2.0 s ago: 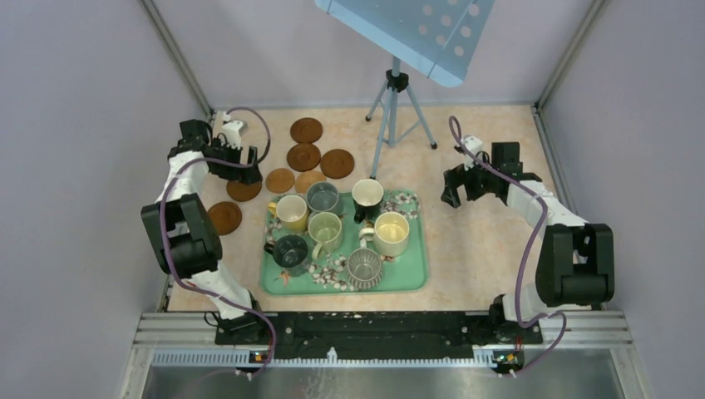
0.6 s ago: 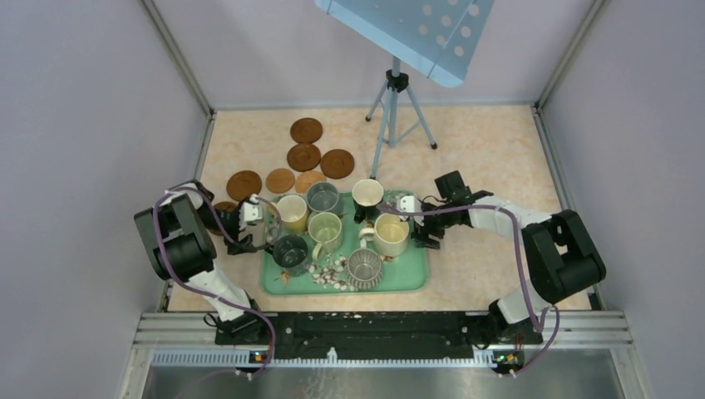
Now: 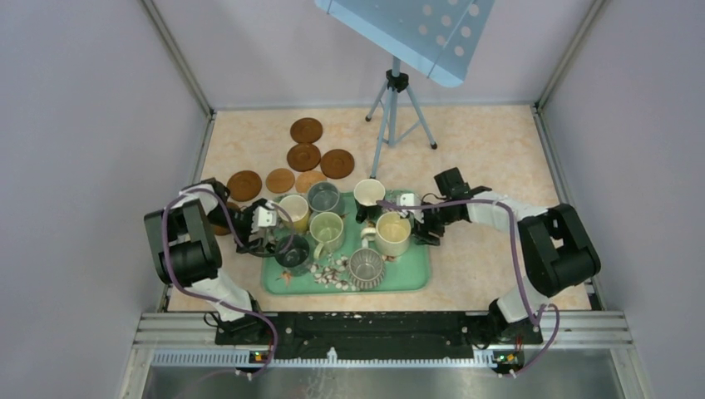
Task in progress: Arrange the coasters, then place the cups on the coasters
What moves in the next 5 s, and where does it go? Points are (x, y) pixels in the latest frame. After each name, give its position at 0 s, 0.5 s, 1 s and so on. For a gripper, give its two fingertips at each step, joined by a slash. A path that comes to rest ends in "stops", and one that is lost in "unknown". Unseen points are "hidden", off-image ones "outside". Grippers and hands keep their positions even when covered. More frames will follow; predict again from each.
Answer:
green floral tray: (346, 242) (369, 239) (398, 236) (415, 235) stops
yellow mug: (293, 213) (317, 207) (347, 204) (364, 202) stops
grey mug: (325, 199) (349, 195) (378, 192) (396, 190) stops
black mug with white interior: (369, 197) (393, 195) (424, 192) (441, 192) stops
light green mug: (327, 231) (351, 227) (381, 224) (399, 223) stops
large cream mug: (392, 234) (415, 231) (445, 229) (462, 228) stops
dark green mug: (293, 254) (317, 248) (347, 245) (365, 242) stops
ribbed grey mug: (367, 268) (390, 265) (420, 261) (438, 260) stops
dark wooden coaster: (306, 130) (306, 130) (306, 130) (306, 130) (306, 130) (306, 130) (306, 130) (305, 131) (289, 138) (257, 158) (257, 158)
light wooden coaster: (311, 183) (318, 180) (321, 179) (321, 179) (321, 179) (321, 179) (321, 179) (321, 179) (324, 182) stops
robot's left gripper: (269, 225)/(266, 250) (291, 220)/(288, 244) (318, 220)/(315, 243) (335, 223)/(332, 246) (295, 179)/(301, 203) (276, 137)/(295, 151) (286, 117)/(305, 126) (295, 120)/(310, 127) (274, 134)/(282, 138) (246, 150)/(257, 155) (256, 137)/(275, 146)
robot's right gripper: (418, 242)/(417, 224) (438, 233)/(439, 217) (465, 222)/(467, 207) (481, 214)/(485, 200) (478, 196)/(488, 175) (422, 200)/(434, 178) (399, 227)/(406, 203) (401, 229)/(406, 204) (397, 228)/(401, 203) (394, 231)/(397, 206) (395, 234)/(398, 209)

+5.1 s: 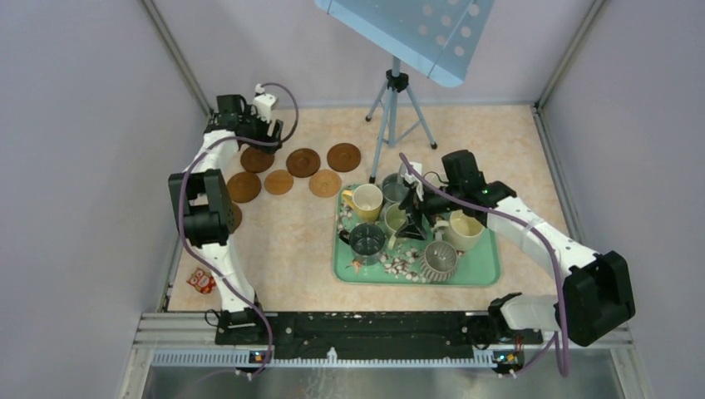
dark wooden coaster: (303, 162) (303, 162) (305, 159) (308, 149) (308, 143) stops
dark wooden coaster: (344, 157) (344, 157) (344, 157) (344, 157) (344, 157) (344, 157) (344, 157) (344, 157) (341, 159) (325, 172) (298, 184)
light wooden coaster: (325, 183) (325, 183) (325, 183) (325, 183) (325, 183) (325, 183) (325, 183) (325, 183) (324, 185) (314, 200) (310, 214)
robot's left gripper: (263, 136)/(281, 145) (283, 152)/(299, 162) (296, 149)/(305, 155) (298, 138)/(308, 144) (297, 133)/(308, 139) (296, 127)/(310, 135) (301, 122)/(317, 133) (324, 138)/(339, 150) (327, 149)/(339, 158) (312, 165)/(321, 172) (286, 177)/(295, 184)

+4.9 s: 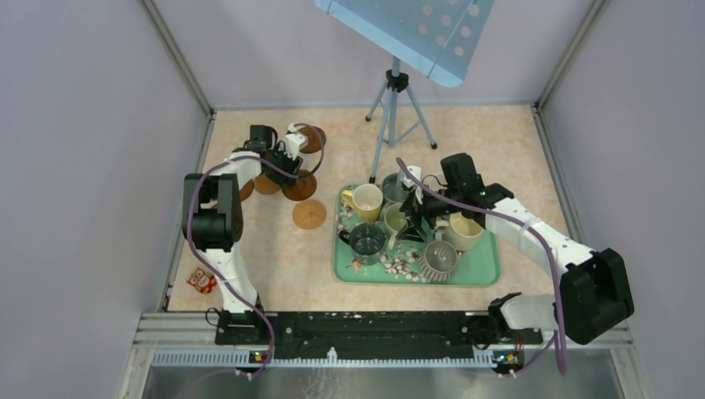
robot's left gripper: (286, 177)/(295, 184) (288, 177)/(297, 184) (290, 180)/(302, 189) (286, 190)/(298, 199) (291, 203)/(301, 209) (293, 193)/(304, 198) (294, 191)/(308, 199) (299, 204)/(310, 212) (281, 212)/(292, 220) (283, 223)/(293, 233) (277, 201)/(291, 213)

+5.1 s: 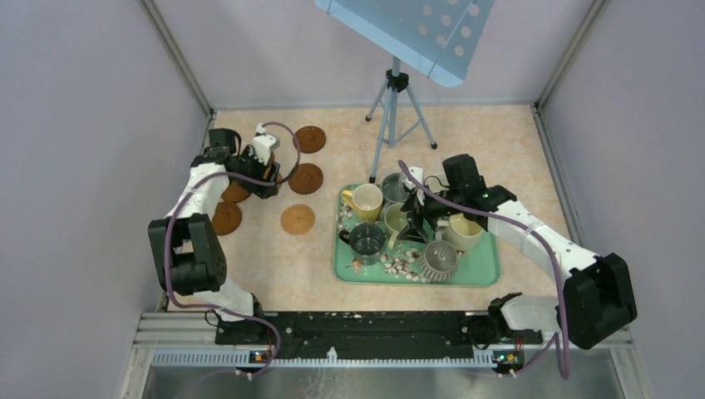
light wooden coaster: (268, 181) (268, 181) (268, 181) (266, 203) (264, 230) (266, 254) (293, 267) (298, 271) stops
robot's left gripper: (263, 183)/(279, 193) (257, 174)/(269, 180) (257, 175)/(267, 179) (258, 192)/(261, 194) (252, 219)/(254, 221) (258, 246)/(260, 249) (287, 256)/(288, 260) (294, 239)/(296, 247) (224, 181)/(240, 189) (212, 178)/(228, 185) (226, 182)/(234, 186)

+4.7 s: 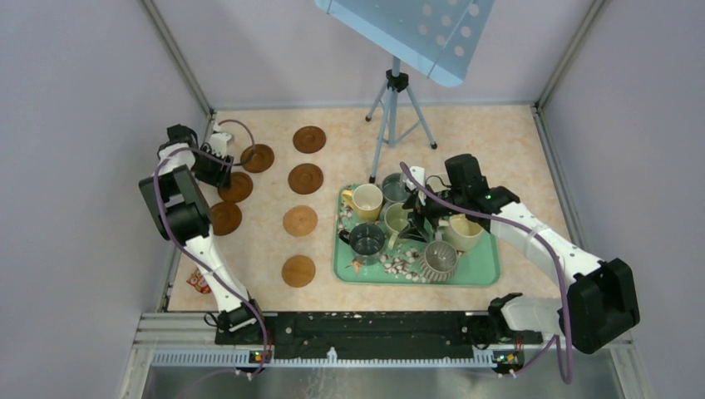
dark wooden coaster: (236, 186) (245, 194) (252, 197) stops
dark wooden coaster: (224, 218) (221, 222) (220, 224) (220, 224) (222, 225) (236, 235) (252, 246) (250, 244) stops
robot's left gripper: (219, 181)/(231, 186) (235, 190)/(242, 194) (244, 190)/(250, 193) (224, 186)/(241, 195) (210, 215)/(224, 223) (226, 226)/(234, 232) (247, 233)/(254, 240) (247, 231)/(254, 238) (233, 224)/(241, 231) (237, 215)/(249, 228) (230, 226)/(243, 238)

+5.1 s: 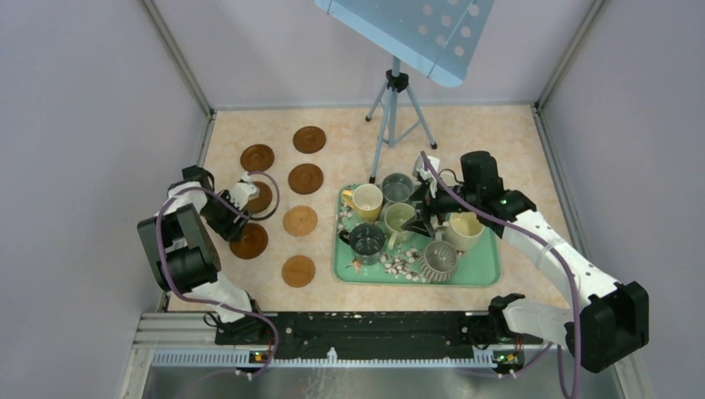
yellow mug: (366, 202) (366, 202) (366, 202) (366, 202) (366, 202) (366, 202) (366, 202) (366, 203) (366, 203) (358, 199) (342, 187)
robot's left gripper: (228, 227)/(240, 239) (223, 229)/(235, 241) (222, 229)/(234, 241) (220, 227)/(232, 240) (238, 173)/(257, 193) (295, 162)/(303, 188) (338, 182)/(337, 207) (352, 186)/(349, 205) (350, 209)/(350, 215) (347, 208)/(347, 211) (320, 187)/(321, 189)
robot's right gripper: (402, 225)/(410, 198) (402, 225)/(410, 198) (402, 225)/(410, 198) (402, 225)/(410, 198) (401, 208)/(412, 182) (429, 182)/(446, 168) (449, 172)/(470, 166) (455, 168)/(479, 168) stops

